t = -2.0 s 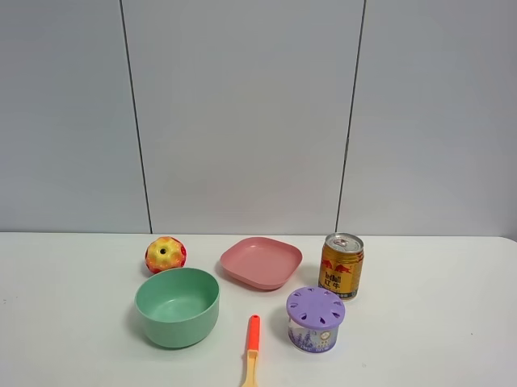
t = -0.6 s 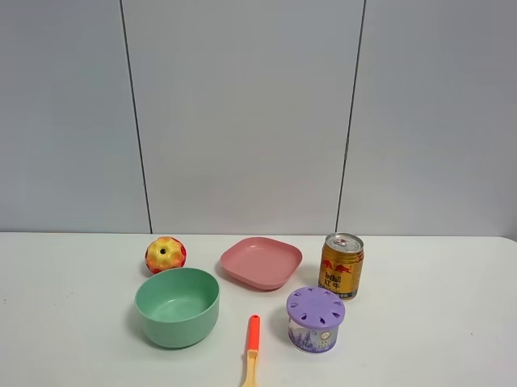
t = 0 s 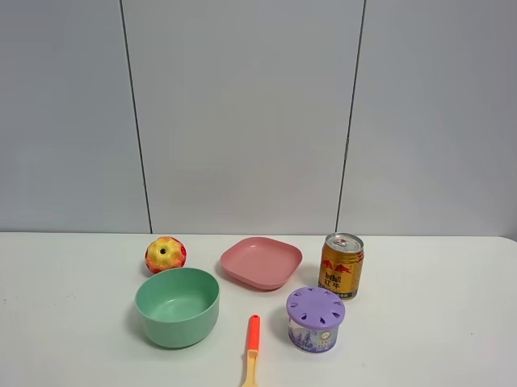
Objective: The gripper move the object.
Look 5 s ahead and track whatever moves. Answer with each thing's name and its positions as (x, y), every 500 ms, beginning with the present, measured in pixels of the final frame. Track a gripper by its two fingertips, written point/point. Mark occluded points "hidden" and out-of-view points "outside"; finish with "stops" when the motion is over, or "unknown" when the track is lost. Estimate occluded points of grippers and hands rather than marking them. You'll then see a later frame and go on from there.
black robot gripper: outside (124, 140)/(162, 135) (166, 200)/(214, 202) (219, 245)/(270, 260) (255, 249)/(303, 278) (291, 252)/(336, 296) (296, 260)/(342, 303) (294, 269)/(342, 308) (295, 283)/(342, 322) (293, 295)/(340, 335) (292, 307)/(338, 350)

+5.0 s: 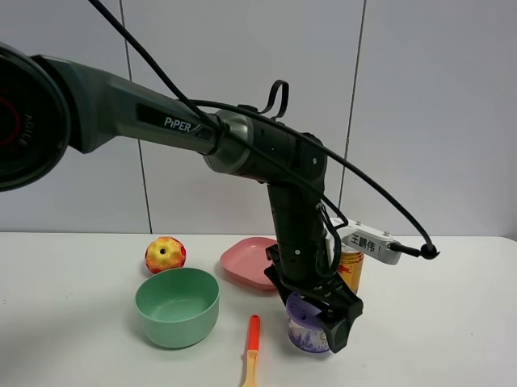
purple-lidded air freshener tub: (315, 319) (315, 319) (310, 318) (303, 242) (296, 167) (223, 167) (160, 223) (110, 280) (97, 293) (102, 322) (114, 348)
black robot gripper: (292, 307)/(338, 350) (292, 308)/(336, 350) (290, 306)/(330, 347) (282, 241)/(329, 267) (275, 175)/(327, 187) (201, 180)/(259, 184) (136, 239)/(201, 234) (85, 299)/(155, 286) (70, 309)/(143, 299) (73, 339)/(149, 327) (87, 361)/(160, 348)

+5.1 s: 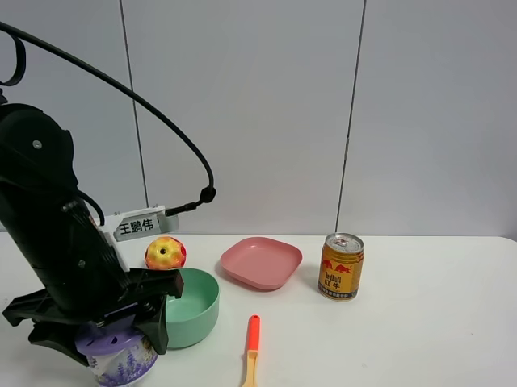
purple-lidded air freshener tub: (116, 352) (130, 362) (131, 374) (135, 375) (139, 375) (138, 376) (138, 377) (144, 374) (148, 369) stops
black robot gripper: (90, 364)/(162, 352) (100, 358)/(172, 374) (101, 369)/(172, 385) (106, 368)/(174, 385) (111, 367)/(176, 385) (111, 367)/(173, 385) (111, 365)/(172, 385) (110, 359)/(175, 382) (103, 307)/(162, 328) (90, 245)/(145, 261) outside

